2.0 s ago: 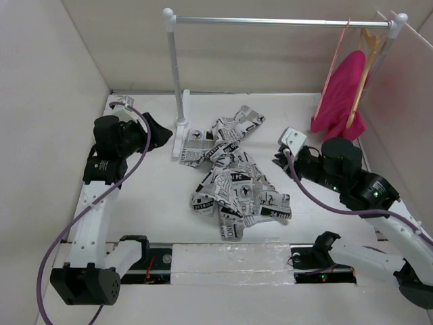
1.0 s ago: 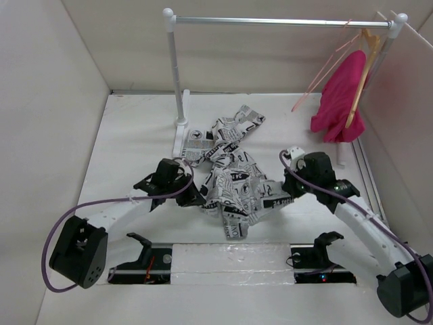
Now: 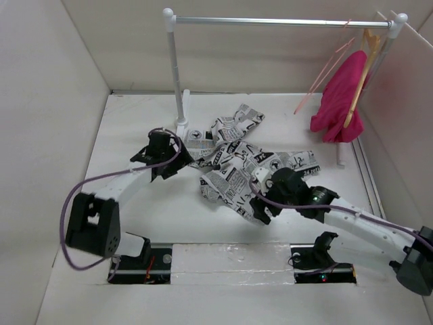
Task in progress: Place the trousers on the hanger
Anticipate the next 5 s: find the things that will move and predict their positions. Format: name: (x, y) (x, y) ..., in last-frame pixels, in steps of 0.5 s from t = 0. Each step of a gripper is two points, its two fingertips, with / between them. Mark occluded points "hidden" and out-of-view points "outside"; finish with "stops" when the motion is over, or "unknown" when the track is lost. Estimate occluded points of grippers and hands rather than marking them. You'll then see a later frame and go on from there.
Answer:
newspaper-print trousers: (248, 169) (247, 167) (245, 164) (225, 170) (208, 188) (208, 189) (208, 189) (209, 189) (214, 187) (235, 178) (236, 180)
robot's left gripper: (178, 171)/(194, 161) (202, 181)/(214, 175) (220, 179)/(221, 178) (166, 134)/(169, 132) (133, 170)/(158, 156) (151, 147)/(173, 139) (167, 148)/(176, 145) (166, 150)/(174, 147) (146, 152)/(147, 151) (142, 141)/(154, 134) (168, 157)/(172, 156)
robot's right gripper: (254, 215)/(265, 199) (258, 210)/(258, 210) (300, 175)/(302, 175) (310, 174)/(312, 173) (279, 217)/(281, 212) (284, 179)/(301, 170) (268, 200)/(277, 192) (266, 176)/(278, 169) (280, 168)/(280, 168) (312, 153)/(312, 153) (311, 158)/(311, 158)

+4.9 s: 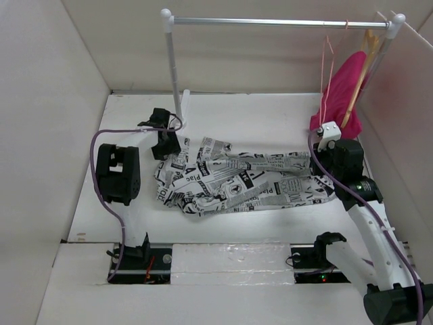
newspaper-print trousers: (235, 179) (236, 183) (226, 188) (225, 188) (225, 188) (224, 188) (227, 184) (225, 186) (223, 182) (224, 178) (226, 178)
robot's left gripper: (165, 158)/(176, 154) (165, 164)/(166, 163) (95, 181)/(105, 163) (185, 144)/(202, 139) (205, 145)/(207, 144) (150, 116)/(152, 115) (119, 133)/(125, 127) (147, 165)/(158, 155) (147, 152)/(148, 151) (97, 113)/(98, 111) (97, 120)/(99, 118)
robot's right gripper: (312, 157)/(312, 157) (307, 159)/(307, 159) (311, 160)/(311, 160) (307, 162)/(307, 162) (306, 160)/(306, 160) (312, 161)/(312, 161) (323, 146)/(323, 146) (313, 155)/(313, 155) (313, 153)/(313, 153) (323, 151)/(323, 151) (328, 150)/(328, 150)

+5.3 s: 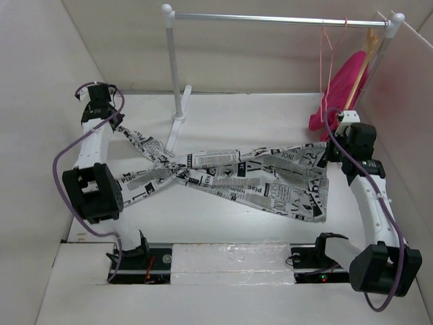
newspaper-print trousers: (226, 177) (225, 178) (224, 179) (218, 178) (212, 171) (216, 165) (218, 164) (221, 162) stops
robot's left gripper: (115, 123)/(116, 121) (119, 159)/(135, 145) (121, 185)/(134, 167) (121, 171)/(122, 169) (124, 73)/(137, 62) (112, 148)/(130, 135) (131, 171)/(136, 167) (128, 178)/(132, 174) (100, 181)/(110, 164) (104, 174)/(110, 163) (100, 157)/(108, 141)
robot's right gripper: (328, 148)/(328, 148) (326, 147)/(326, 147) (302, 159)/(302, 159) (311, 170)/(311, 170) (309, 144)/(321, 142) (314, 161)/(314, 161) (305, 186)/(317, 189) (323, 171)/(325, 172) (308, 168)/(308, 168) (289, 196)/(300, 193) (295, 191)/(295, 191)

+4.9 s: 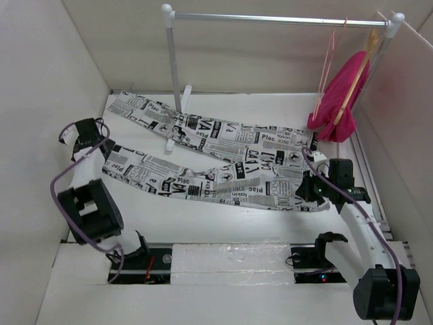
newspaper-print trousers: (223, 161) (223, 161) (223, 161) (222, 162) (219, 165) (217, 167) (217, 167) (217, 168) (219, 171) stops
robot's left gripper: (100, 164)/(109, 149) (130, 123)/(139, 111) (137, 119)/(138, 117) (135, 124)/(136, 123) (123, 148)/(124, 147) (137, 134)/(149, 126) (149, 149)/(158, 141) (160, 153)/(169, 148) (166, 158)/(173, 154) (166, 162)/(172, 159) (163, 155)/(167, 152)
robot's right gripper: (295, 192)/(295, 192) (283, 184)/(289, 181) (274, 180)/(280, 176) (288, 157)/(294, 154) (303, 169)/(317, 167) (310, 183)/(327, 188) (337, 190)/(337, 190) (324, 190)/(338, 197) (332, 201)/(332, 201) (326, 206)/(338, 214) (316, 214)/(320, 217)

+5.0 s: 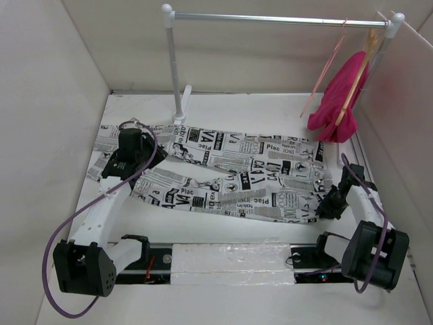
newspaper-print trousers: (221, 173) (219, 171) (219, 171) (219, 170) (219, 170) (219, 170) (218, 169) (217, 165) (219, 155) (221, 150) (221, 150)
robot's left gripper: (162, 156)/(166, 153) (133, 168)/(138, 163) (102, 205)/(107, 196) (107, 188)/(108, 186) (111, 191)/(113, 187) (109, 188)/(113, 181) (111, 183)/(112, 181) (89, 154)/(90, 152) (100, 122)/(101, 121) (117, 121)/(135, 109) (109, 127)/(110, 125)
robot's right gripper: (317, 215)/(319, 216) (324, 201)/(324, 201) (316, 194)/(316, 194) (313, 193)/(313, 193) (313, 194)/(313, 194) (312, 192)/(312, 192) (309, 190)/(309, 190) (319, 183)/(319, 183) (323, 160)/(323, 160) (313, 140)/(328, 144) (327, 147)/(327, 147)

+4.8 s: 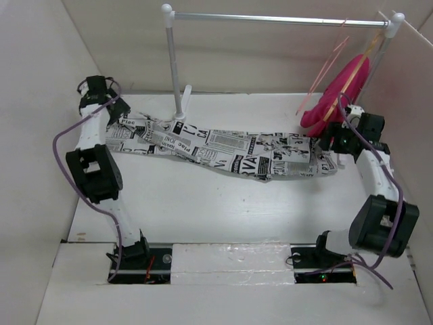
newspaper-print trousers: (221, 150) (221, 150) (221, 150) (220, 150) (218, 149) (218, 150) (218, 150) (220, 151) (225, 161) (222, 171) (211, 170)
robot's left gripper: (107, 130)/(125, 114) (128, 137)/(130, 136) (129, 129)/(133, 124) (130, 127)/(131, 126) (114, 117)/(116, 115) (104, 141)/(114, 131) (155, 133)/(156, 132) (144, 142)/(145, 141) (139, 167)/(140, 166) (188, 142)/(190, 142) (201, 163)/(203, 163)
robot's right gripper: (320, 143)/(332, 145) (303, 154)/(303, 154) (291, 157)/(291, 157) (287, 158)/(287, 158) (291, 164)/(291, 164) (297, 167)/(310, 165) (304, 177)/(318, 184) (313, 173)/(313, 173) (328, 195)/(342, 205) (330, 183)/(342, 194) (314, 158)/(316, 158)

